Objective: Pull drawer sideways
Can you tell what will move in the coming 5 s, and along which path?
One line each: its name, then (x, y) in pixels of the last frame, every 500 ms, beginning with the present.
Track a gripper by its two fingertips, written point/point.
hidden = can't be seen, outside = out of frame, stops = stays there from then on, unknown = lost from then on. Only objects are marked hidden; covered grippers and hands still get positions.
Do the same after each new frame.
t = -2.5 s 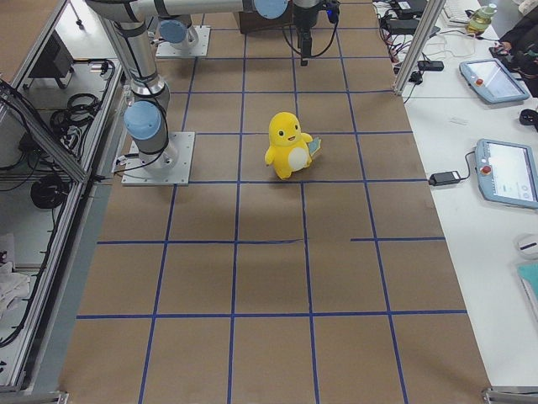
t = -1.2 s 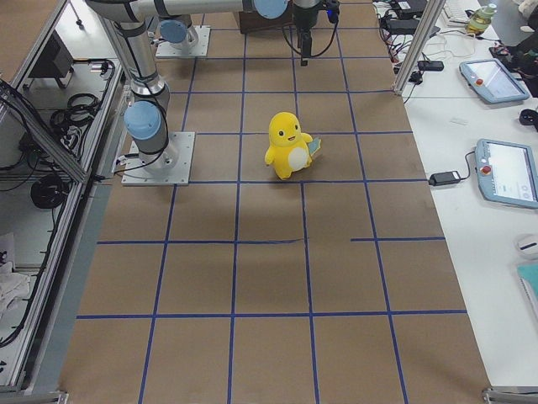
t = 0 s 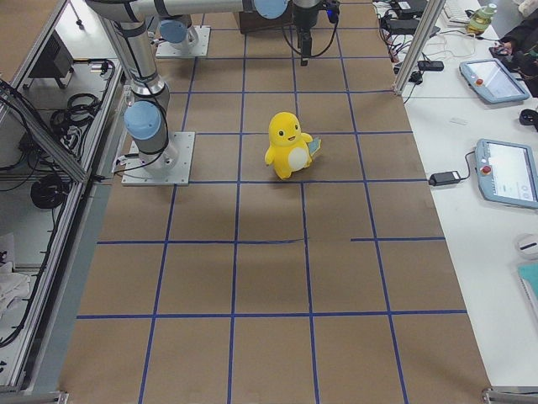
robot's left gripper: outside outside outside/(295, 5) outside/(294, 10) outside/(291, 8) outside/(288, 5) outside/(286, 5) outside/(285, 4) stops

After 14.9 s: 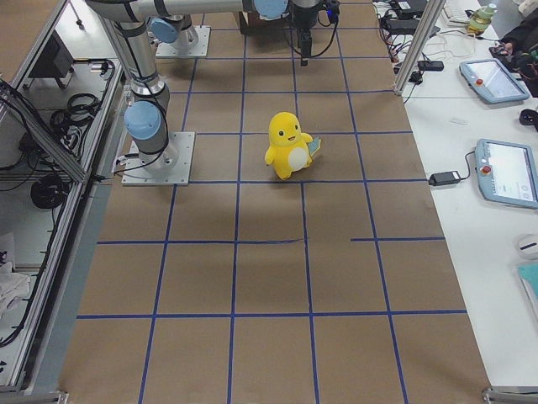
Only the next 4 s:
robot's left gripper: (286, 9)/(287, 12) (287, 10)/(288, 14) (289, 2)/(294, 17) outside/(303, 6) outside outside outside outside outside

